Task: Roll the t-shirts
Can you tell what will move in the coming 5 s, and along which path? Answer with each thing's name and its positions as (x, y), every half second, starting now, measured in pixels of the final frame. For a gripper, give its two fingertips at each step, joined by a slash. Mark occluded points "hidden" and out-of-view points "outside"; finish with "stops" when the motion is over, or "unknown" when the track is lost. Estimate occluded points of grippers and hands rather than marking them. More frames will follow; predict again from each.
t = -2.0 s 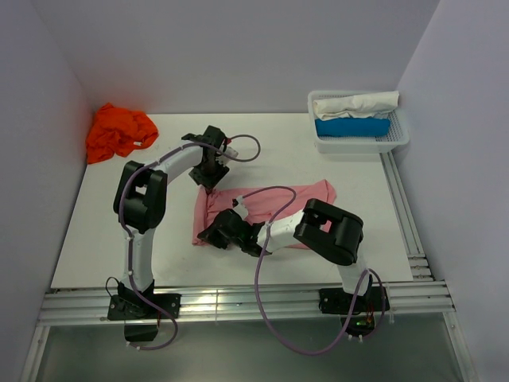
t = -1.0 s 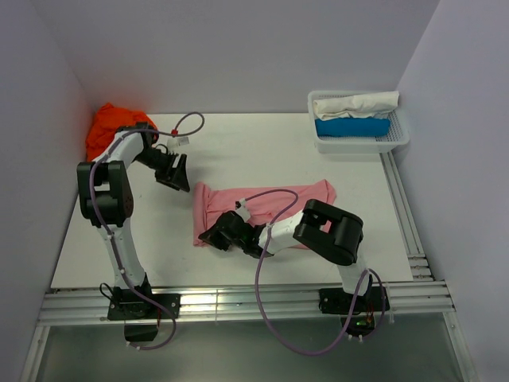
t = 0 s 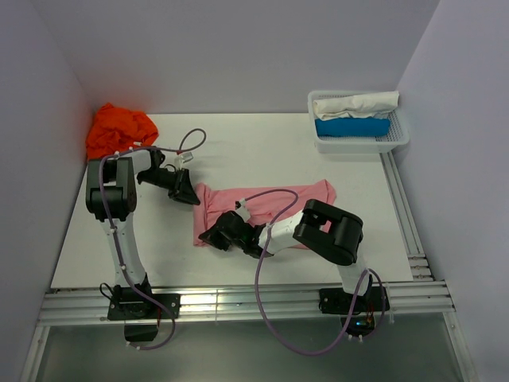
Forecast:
pink t-shirt: (268, 216) (268, 216) (268, 216) (268, 216) (268, 216) (264, 217) (258, 219) stops
robot's left gripper: (198, 203)/(200, 202) (197, 202)/(198, 202) (199, 199)/(200, 199) (198, 199)/(199, 199) (199, 199)/(199, 199) (197, 200)/(199, 200) (183, 201)/(186, 200) (174, 191)/(183, 190) (178, 203)/(186, 202) (186, 204)/(190, 204) (187, 203)/(188, 203)
robot's right gripper: (201, 237)/(201, 237) (206, 232)/(208, 234) (199, 225)/(206, 227) (190, 223)/(199, 223) (191, 231)/(203, 231) (192, 235)/(197, 234) (182, 237)/(184, 237) (183, 238)/(184, 238) (186, 241)/(187, 242) (187, 243)/(188, 243) (184, 234)/(194, 239)

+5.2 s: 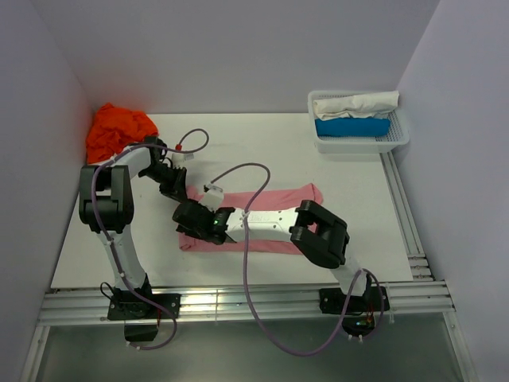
robot's left gripper: (187, 203)/(188, 203) (187, 203)/(188, 203) (187, 203)/(188, 203) (187, 203)/(188, 203) (184, 200)/(189, 201) (168, 180)/(179, 181) (150, 173)/(164, 174) (132, 174)/(152, 172) (150, 186)/(171, 190) (169, 203)/(185, 208) (181, 205)/(188, 207)
robot's right gripper: (181, 225)/(194, 229) (182, 222)/(196, 223) (178, 215)/(192, 216) (179, 221)/(191, 221) (186, 225)/(187, 225) (187, 226)/(188, 226) (184, 226)/(185, 226) stops

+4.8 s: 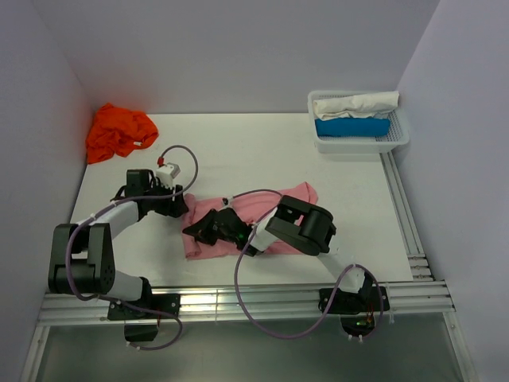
robot's left gripper: (175, 205)/(187, 209) (183, 202)/(188, 204) (183, 202)/(187, 203) (183, 201)/(188, 202) (184, 201)/(189, 202) (181, 200)/(194, 203) (181, 190)/(199, 195) (179, 195)/(196, 200) (190, 202)/(196, 204) (193, 201)/(198, 203) (195, 202)/(199, 204)
robot's right gripper: (185, 231)/(185, 231) (184, 222)/(191, 227) (186, 224)/(196, 227) (181, 232)/(194, 233) (185, 239)/(197, 239) (191, 245)/(192, 245) (198, 244)/(198, 244) (194, 241)/(194, 241) (192, 240)/(193, 241) (189, 235)/(199, 239) (185, 225)/(196, 228)

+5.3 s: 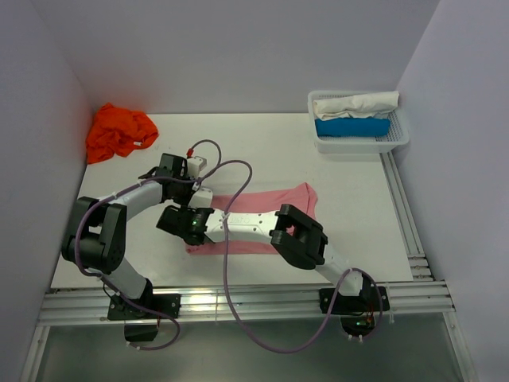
robot's left gripper: (194, 202)/(199, 204) (191, 197)/(204, 202) (190, 183)/(205, 188) (182, 185)/(197, 189) (188, 200)/(201, 204) (190, 197)/(199, 199) (191, 184)/(194, 185) (187, 188)/(199, 192) (191, 205)/(201, 208) (194, 205)/(203, 209) (195, 201)/(205, 206)
robot's right gripper: (185, 227)/(196, 229) (190, 232)/(202, 234) (194, 234)/(197, 234) (196, 233)/(197, 233) (195, 232)/(196, 233) (197, 233)/(198, 234) (199, 234)/(199, 235) (198, 234)/(199, 234) (197, 230)/(202, 234) (191, 222)/(200, 225) (191, 227)/(201, 228)

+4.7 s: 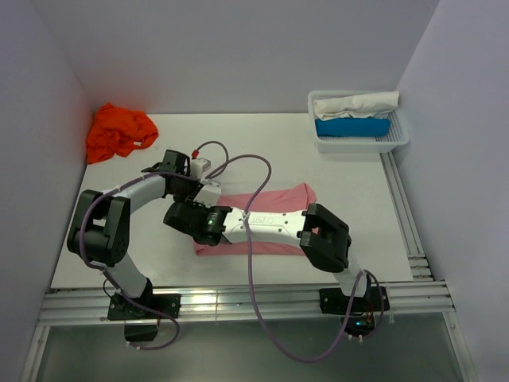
robot's left gripper: (194, 204)/(203, 208) (195, 200)/(206, 205) (197, 192)/(208, 197) (197, 183)/(209, 188) (191, 191)/(203, 196) (197, 201)/(204, 204) (199, 195)/(206, 197) (199, 194)/(204, 195) (200, 189)/(205, 191) stops
robot's right gripper: (185, 219)/(195, 221) (194, 230)/(204, 231) (194, 235)/(206, 236) (201, 238)/(203, 238) (199, 235)/(200, 236) (197, 236)/(198, 237) (200, 235)/(201, 236) (197, 232)/(201, 234) (197, 230)/(209, 234) (187, 222)/(199, 224) (194, 227)/(206, 228)

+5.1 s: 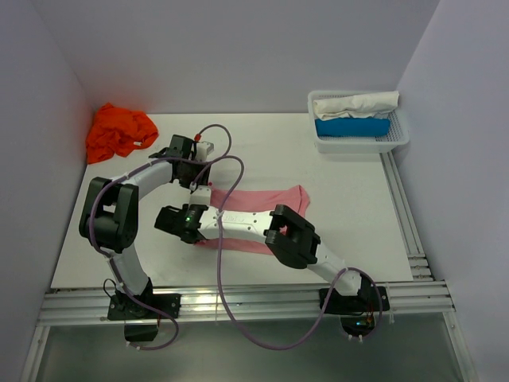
robot's left gripper: (199, 188)/(208, 191) (197, 176)/(211, 181) (188, 178)/(202, 183) (194, 198)/(206, 203) (198, 200)/(208, 204) (198, 200)/(208, 204) (199, 200)/(209, 204) (199, 200)/(209, 204) (198, 199)/(211, 204) (197, 180)/(213, 185) (185, 177)/(200, 182)
robot's right gripper: (194, 228)/(206, 229) (200, 231)/(202, 232) (200, 233)/(202, 234) (200, 237)/(201, 238) (197, 238)/(203, 242) (189, 232)/(200, 235) (196, 230)/(208, 231) (194, 223)/(205, 224) (202, 229)/(213, 230) (205, 231)/(215, 232) (201, 232)/(204, 233)

